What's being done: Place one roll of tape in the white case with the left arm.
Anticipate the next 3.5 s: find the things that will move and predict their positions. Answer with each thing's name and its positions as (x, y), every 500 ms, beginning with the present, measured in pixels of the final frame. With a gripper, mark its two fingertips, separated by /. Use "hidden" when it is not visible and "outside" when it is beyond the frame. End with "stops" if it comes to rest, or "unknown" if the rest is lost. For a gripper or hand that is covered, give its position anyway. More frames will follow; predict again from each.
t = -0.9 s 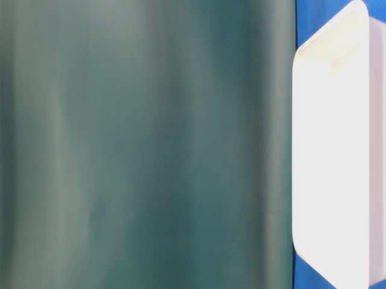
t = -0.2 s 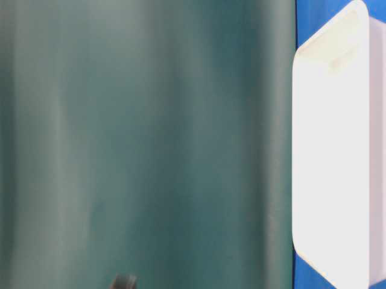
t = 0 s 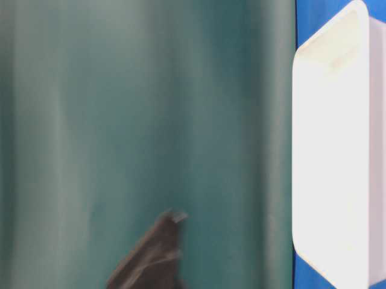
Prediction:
red tape roll: hidden hidden hidden hidden (287, 143) (294, 143) (345, 148) (351, 148)
black and white gripper: outside outside outside outside (309, 141)/(299, 143) (313, 137)/(304, 139) (348, 143)/(336, 144) (256, 149)/(245, 150)

